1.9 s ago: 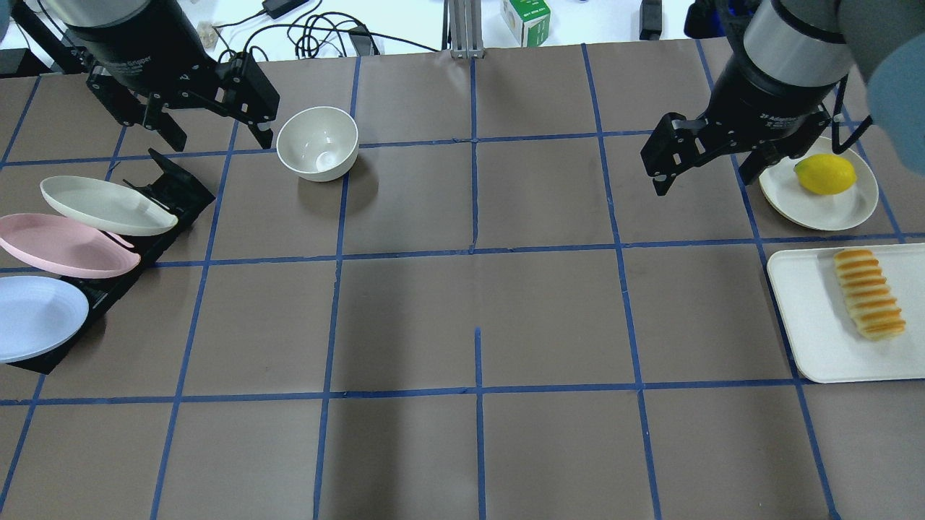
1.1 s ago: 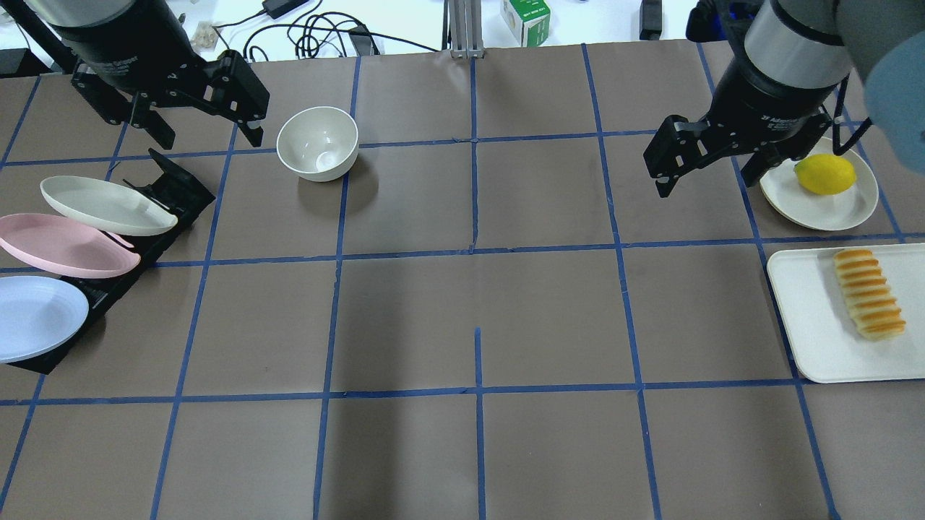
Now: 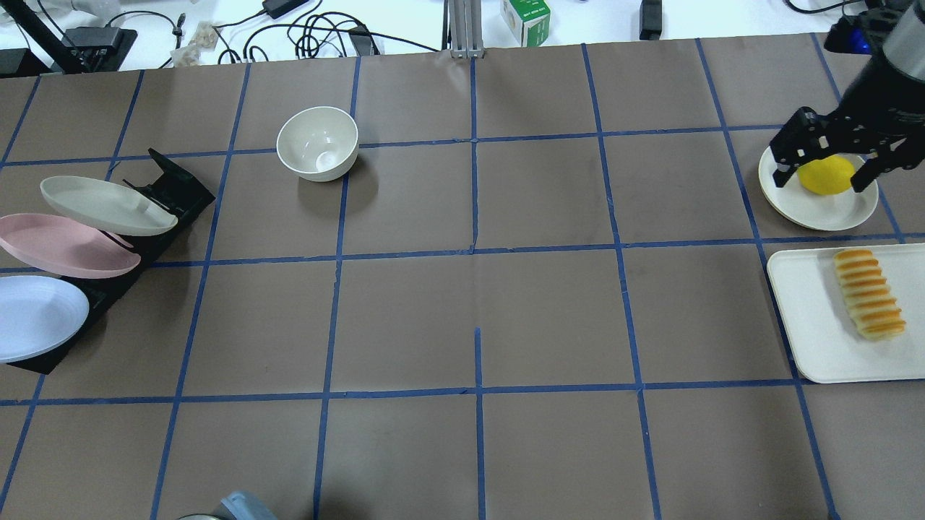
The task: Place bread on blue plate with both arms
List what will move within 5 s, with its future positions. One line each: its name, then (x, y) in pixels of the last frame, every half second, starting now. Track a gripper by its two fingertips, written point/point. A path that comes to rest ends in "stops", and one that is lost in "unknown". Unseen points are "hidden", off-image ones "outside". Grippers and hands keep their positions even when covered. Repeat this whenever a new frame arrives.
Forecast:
ridged bread loaf: (869, 293) (869, 293) (869, 293) (869, 293) (869, 293) (869, 296) (851, 285) (814, 257) (778, 229) (748, 216) (727, 217)
blue plate: (20, 319) (21, 318) (28, 313) (29, 311) (30, 309) (28, 310) (27, 310) (28, 310) (30, 309) (62, 308) (126, 307)
robot's left gripper: outside outside outside outside outside outside outside outside outside outside (12, 342)/(12, 342)
robot's right gripper: (779, 183)/(851, 188) (850, 201)/(913, 205) (845, 226)/(904, 227) (837, 261)/(895, 261) (834, 278)/(891, 277) (842, 294)/(887, 294) (861, 283)/(872, 284) (836, 243)/(847, 243) (783, 217)/(791, 216) (727, 202)/(735, 203) (712, 207)/(719, 207)

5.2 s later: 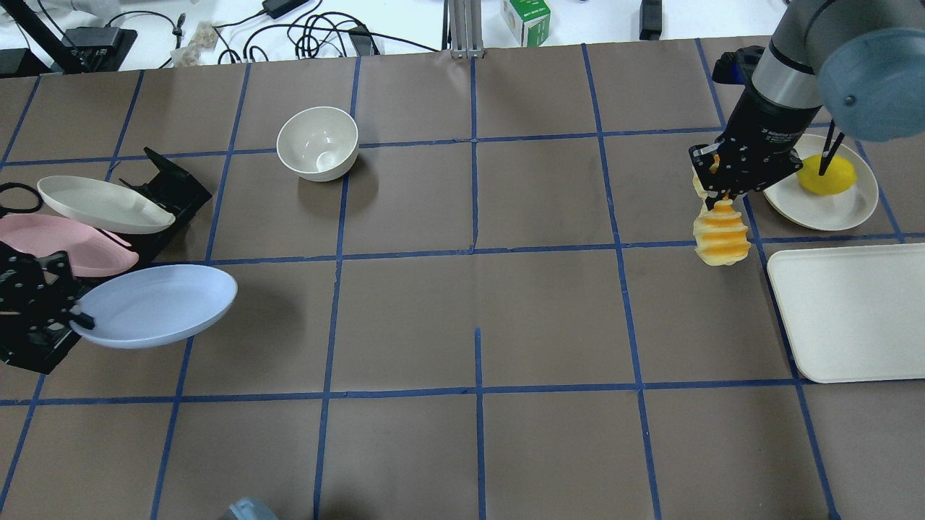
ridged bread loaf: (718, 218) (714, 218) (713, 217) (697, 219) (651, 223) (586, 230) (525, 250) (482, 263) stops
blue plate: (153, 306) (306, 251) (417, 246) (472, 257) (478, 269) stops
robot's left gripper: (83, 330)/(83, 330) (248, 268)/(248, 268) (386, 243)/(386, 243) (425, 274)/(425, 274) (423, 284)/(433, 277) (361, 238)/(409, 217) (247, 191)/(315, 182) (170, 160)/(249, 155) (191, 156)/(269, 155) stops
robot's right gripper: (710, 208)/(718, 208) (706, 208)/(714, 208) (704, 207)/(712, 207) (699, 207)/(707, 207) (645, 207)/(653, 207) (577, 216)/(585, 216) (517, 230)/(524, 231) (475, 251)/(482, 251) (472, 260)/(479, 260) (455, 261)/(496, 259) (473, 227)/(522, 226)

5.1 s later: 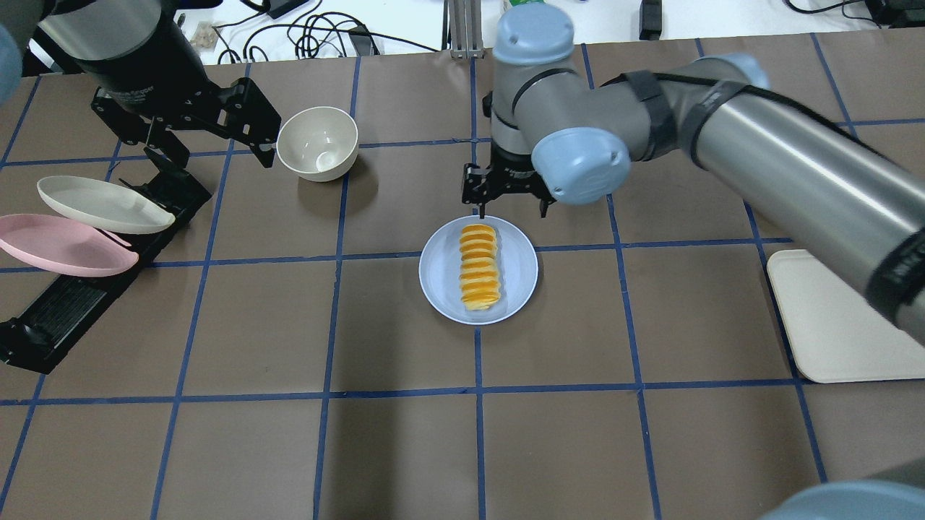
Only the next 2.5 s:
robot's left gripper: (190, 162)/(269, 161) (190, 162)/(268, 161) (191, 165)/(269, 163) (203, 183)/(278, 182) (210, 189)/(283, 189) (202, 185)/(277, 186)
robot's right gripper: (485, 216)/(537, 216) (590, 165)/(658, 165) (656, 160)/(735, 157) (649, 170)/(726, 170) (646, 169)/(723, 170) (640, 171)/(718, 174)

